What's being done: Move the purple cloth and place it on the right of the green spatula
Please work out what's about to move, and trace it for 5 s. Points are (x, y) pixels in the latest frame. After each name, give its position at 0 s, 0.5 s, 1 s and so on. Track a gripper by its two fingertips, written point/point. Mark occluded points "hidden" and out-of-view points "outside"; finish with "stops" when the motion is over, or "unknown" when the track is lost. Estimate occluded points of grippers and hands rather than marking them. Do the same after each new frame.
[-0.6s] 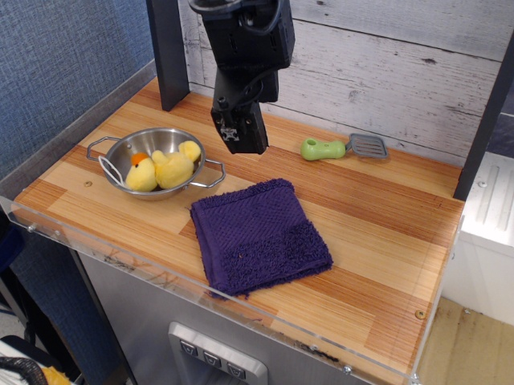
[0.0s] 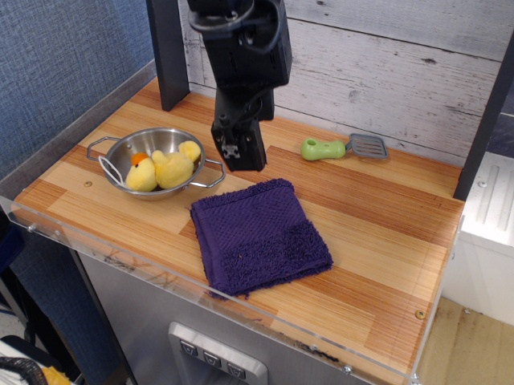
purple cloth: (258, 236) (258, 236) (258, 236) (261, 235) (288, 224) (326, 203) (359, 189) (383, 182) (390, 181) (391, 194) (391, 194)
green-handled spatula: (345, 148) (345, 148) (345, 148) (345, 148) (345, 148) (344, 146) (343, 141) (342, 137) (341, 136) (342, 146) (342, 146)
black robot gripper: (244, 170)/(250, 167) (243, 202)/(248, 198) (241, 235)/(246, 230) (244, 260)/(248, 255) (272, 249)/(276, 244) (310, 226)/(314, 220) (342, 209)/(346, 204) (365, 201)/(368, 196) (369, 201)/(372, 195) (387, 159)/(391, 155) (394, 99)/(398, 97)

